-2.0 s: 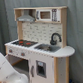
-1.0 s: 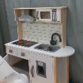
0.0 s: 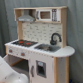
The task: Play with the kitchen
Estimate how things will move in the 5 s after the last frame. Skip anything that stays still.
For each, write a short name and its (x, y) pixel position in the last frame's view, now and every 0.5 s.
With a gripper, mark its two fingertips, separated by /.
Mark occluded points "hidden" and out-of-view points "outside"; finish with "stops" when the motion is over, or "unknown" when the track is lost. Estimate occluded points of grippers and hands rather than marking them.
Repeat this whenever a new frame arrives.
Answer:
white toy oven door with window: (2, 72) (2, 72) (2, 72) (2, 72) (4, 72) (5, 73) (9, 73) (13, 73) (16, 72) (18, 71) (19, 70)
robot gripper: outside outside outside outside outside (5, 71)/(2, 67) (8, 70)/(5, 67) (12, 69)/(8, 66) (16, 67)/(11, 65) (18, 66)/(12, 64) (18, 64)/(12, 62)

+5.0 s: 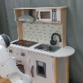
robot gripper: (18, 64)/(12, 62) (18, 64)/(12, 62) (16, 64)/(10, 62) (14, 63)/(8, 61) (13, 62)/(7, 60) (11, 61)/(6, 59) (11, 60)/(5, 58) (12, 60)/(6, 58) (13, 59)/(7, 58) (17, 59)/(11, 57) (22, 59)/(16, 57)

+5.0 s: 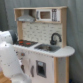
robot gripper: (22, 59)/(16, 57) (23, 59)/(17, 56) (25, 58)/(19, 56) (26, 58)/(20, 55) (25, 57)/(20, 54) (25, 56)/(21, 54) (24, 56)/(22, 53) (24, 55)/(22, 54) (24, 55)/(22, 54) (24, 54)/(22, 55) (24, 54)/(22, 55)

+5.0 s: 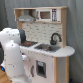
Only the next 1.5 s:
robot gripper: (24, 54)/(22, 55) (24, 53)/(22, 55) (23, 53)/(20, 56) (22, 53)/(18, 57)

